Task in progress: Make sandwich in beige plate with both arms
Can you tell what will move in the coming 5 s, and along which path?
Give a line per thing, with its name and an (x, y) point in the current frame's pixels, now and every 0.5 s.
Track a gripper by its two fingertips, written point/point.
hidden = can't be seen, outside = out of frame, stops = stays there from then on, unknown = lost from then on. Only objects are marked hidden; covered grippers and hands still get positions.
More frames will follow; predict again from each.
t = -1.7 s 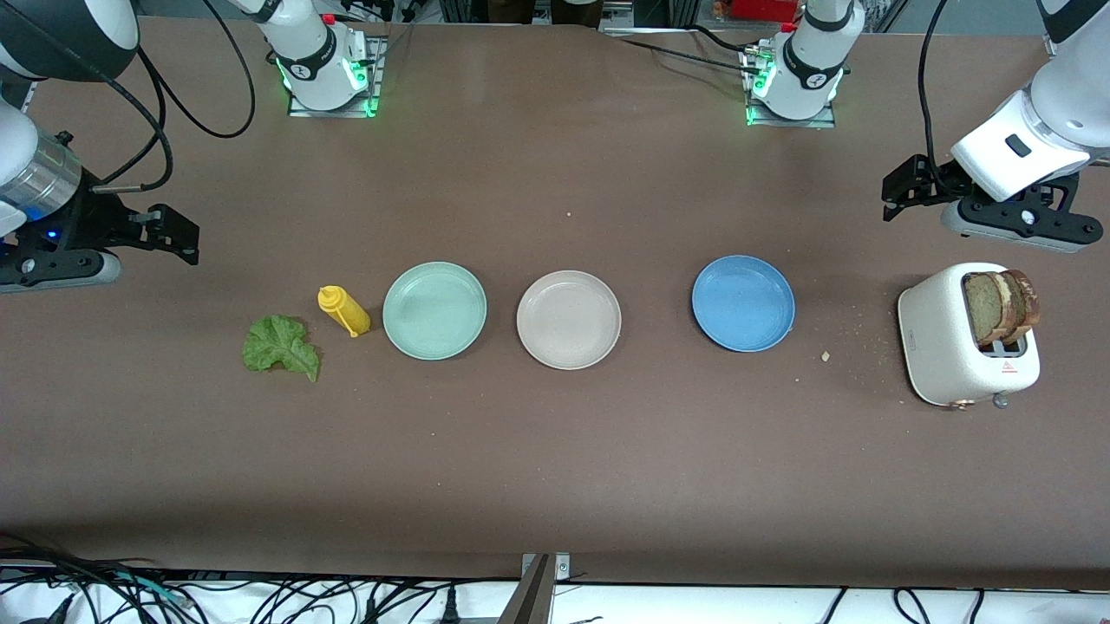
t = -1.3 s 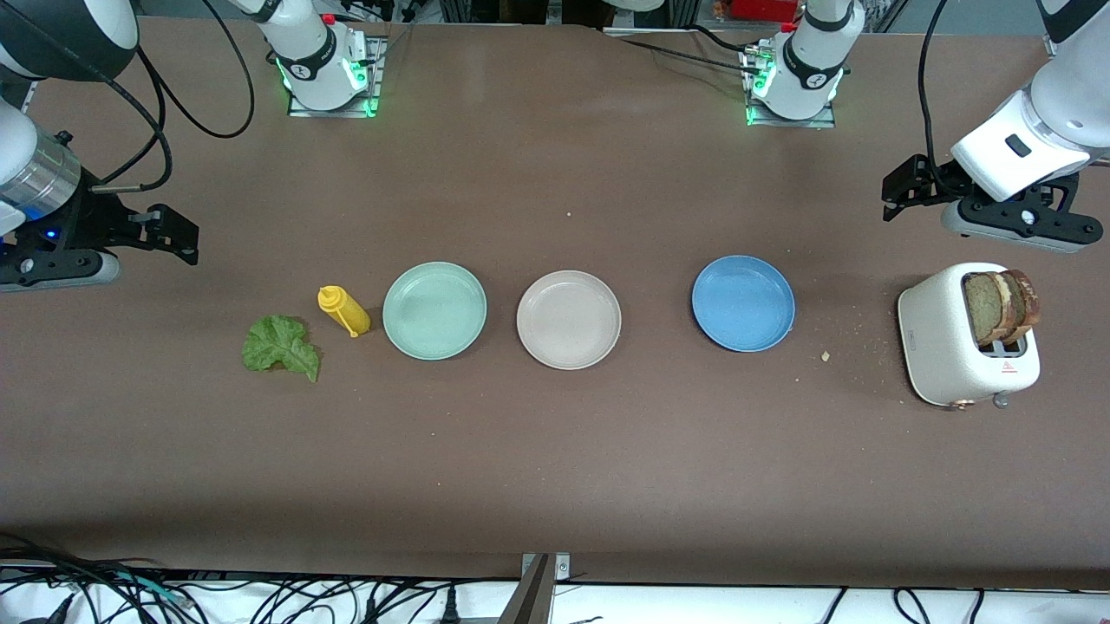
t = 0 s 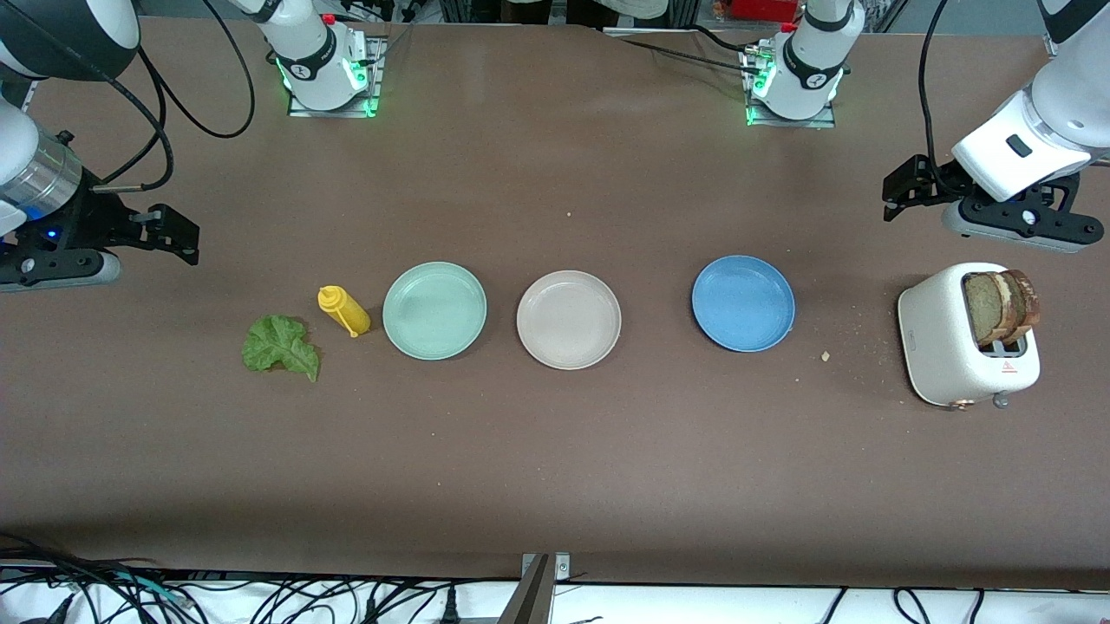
robot's left gripper: (889, 214)/(960, 229) (889, 214)/(960, 229) (889, 214)/(960, 229) (889, 214)/(961, 229) (891, 215)/(963, 229) (891, 215)/(963, 229) (899, 228)/(969, 240) (978, 296)/(1043, 295) (974, 308)/(1033, 305) (960, 304)/(1016, 301) (980, 302)/(1003, 301)

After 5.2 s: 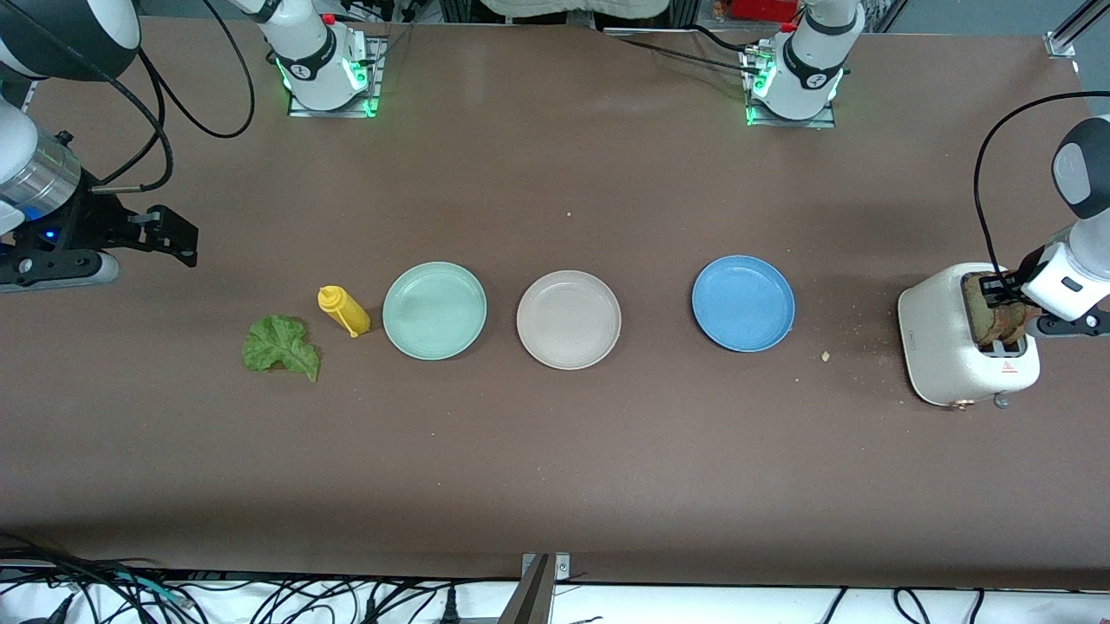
bread slice: (992, 309) (992, 298) (906, 287) (744, 264) (641, 276) (571, 298) (568, 320) (565, 316) (566, 313) (574, 320) (574, 319)
robot's left gripper: (990, 302)/(999, 301) (1014, 282)/(1020, 282) (930, 272)/(935, 272) (760, 253)/(764, 255) (665, 270)/(667, 272) (593, 298)/(595, 300) (591, 319)/(592, 321) (588, 310)/(589, 312) (587, 305)/(593, 313) (611, 307)/(624, 336) (653, 310)/(670, 343)
robot's right gripper: (115, 267)/(190, 261) (114, 267)/(189, 261) (114, 267)/(189, 261) (113, 267)/(188, 261) (113, 267)/(188, 261) (113, 267)/(188, 261) (113, 267)/(188, 261) (113, 266)/(188, 261) (110, 267)/(185, 263) (107, 263)/(181, 259) (92, 253)/(165, 254)

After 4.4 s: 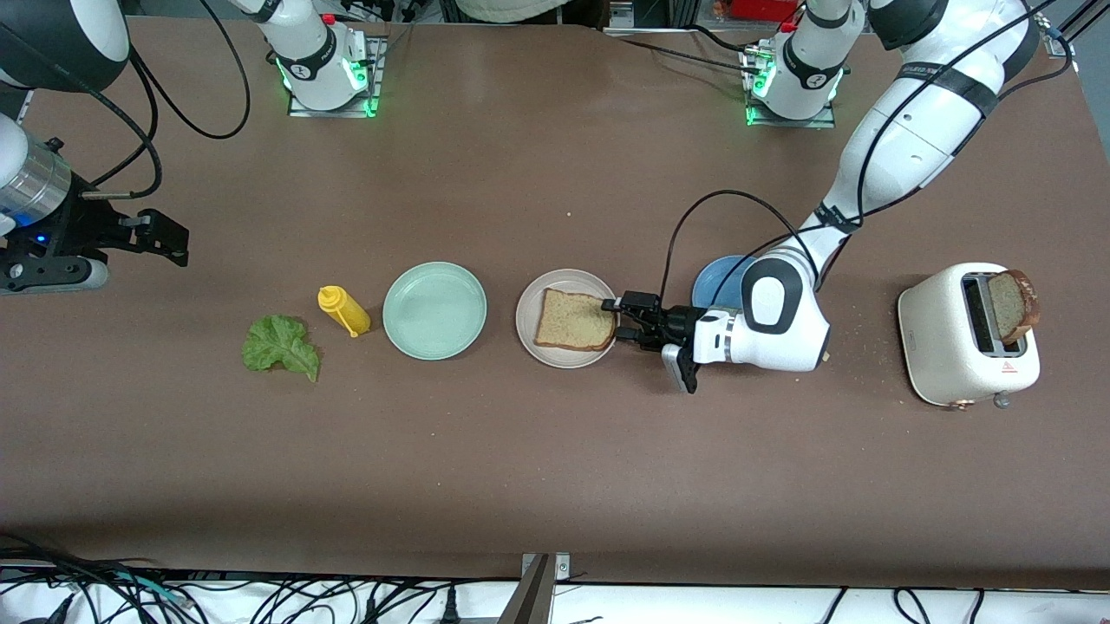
robot's left gripper: (603, 306)/(615, 331) (637, 312)/(653, 344) (702, 305)/(726, 339) (791, 296)/(838, 325) (860, 274)/(926, 292) (881, 256)/(951, 268) (883, 225)/(953, 236) (868, 222)/(938, 234) stops
robot's right gripper: (107, 263)/(181, 260) (99, 256)/(172, 254) (113, 253)/(184, 251) (135, 272)/(201, 260) (191, 316)/(235, 280) (230, 324)/(251, 275) (296, 327)/(302, 280) (342, 328)/(346, 282) (343, 337)/(349, 292) (345, 338)/(351, 304) (340, 340)/(344, 324)

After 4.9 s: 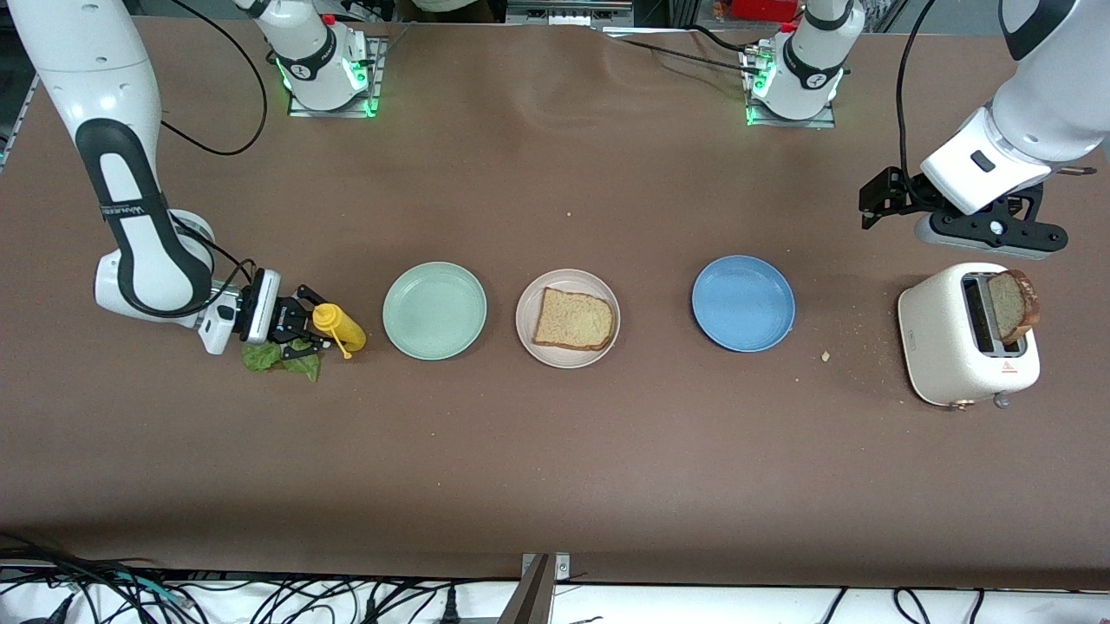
yellow mustard bottle: (338, 328) (318, 318) (388, 302) (457, 278) (479, 271) (478, 275) (480, 279) (473, 283) (448, 279) (423, 318) (384, 330)
robot's right gripper: (343, 341)/(346, 324) (314, 324)/(317, 312) (361, 299)/(366, 288) (430, 271)/(436, 261) (459, 267)/(464, 258) (449, 272)/(452, 264) (454, 276)/(458, 268) (449, 283)/(453, 274) (421, 275)/(428, 265) (383, 313)/(387, 301) (358, 334)/(360, 321)

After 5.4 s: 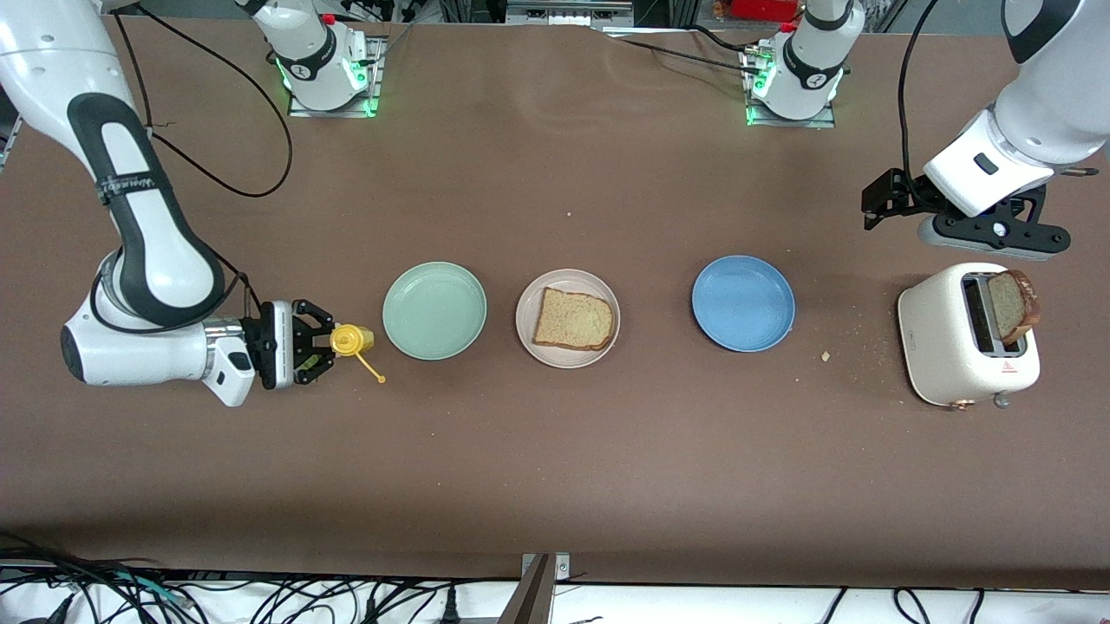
yellow mustard bottle: (352, 340) (344, 330) (356, 321) (353, 319) stops
green lettuce leaf: (281, 347) (281, 347) (281, 347) (281, 347) (281, 347) (281, 347) (282, 346) (288, 340) (295, 323) (301, 306) (406, 279)
robot's right gripper: (352, 345)/(352, 333) (344, 336)/(343, 324) (363, 326)/(362, 315) (351, 332)/(350, 314) (317, 352)/(314, 307) (260, 364)/(260, 319) (271, 368)/(272, 327) (279, 358)/(279, 342) (257, 342)/(258, 341) (289, 299)/(289, 296) (391, 261)/(392, 259)

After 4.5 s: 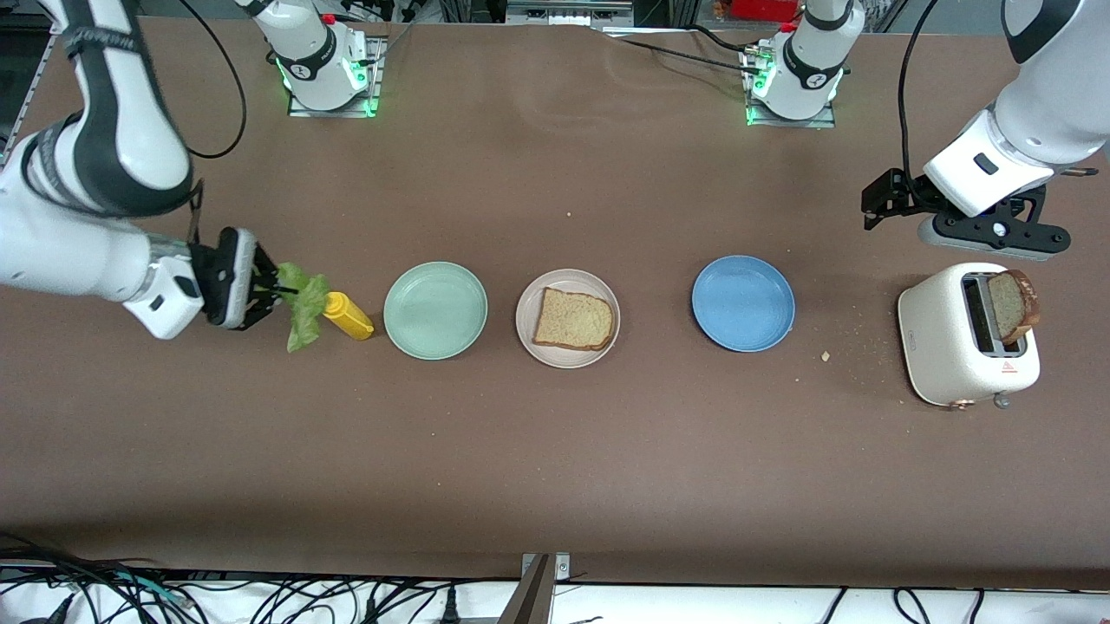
green lettuce leaf: (302, 305) (413, 277) (507, 286) (563, 308) (575, 312) (569, 318) (561, 321) stops
robot's left gripper: (869, 223)/(938, 234) (869, 223)/(938, 234) (870, 223)/(939, 234) (869, 222)/(938, 233) (866, 222)/(934, 232) (866, 224)/(933, 235) (914, 242)/(980, 246) (976, 277)/(1044, 274) (1004, 303)/(1068, 307) (1004, 301)/(1035, 303) (1033, 298)/(1040, 298)
robot's right gripper: (293, 296)/(294, 294) (398, 260)/(399, 258) (508, 279)/(509, 277) (562, 303)/(563, 301) (569, 309)/(570, 308) (561, 315)/(563, 313) (530, 340)/(554, 315) (420, 335)/(459, 301) (247, 290)/(294, 266) (165, 240)/(228, 230) (148, 263)/(213, 260)

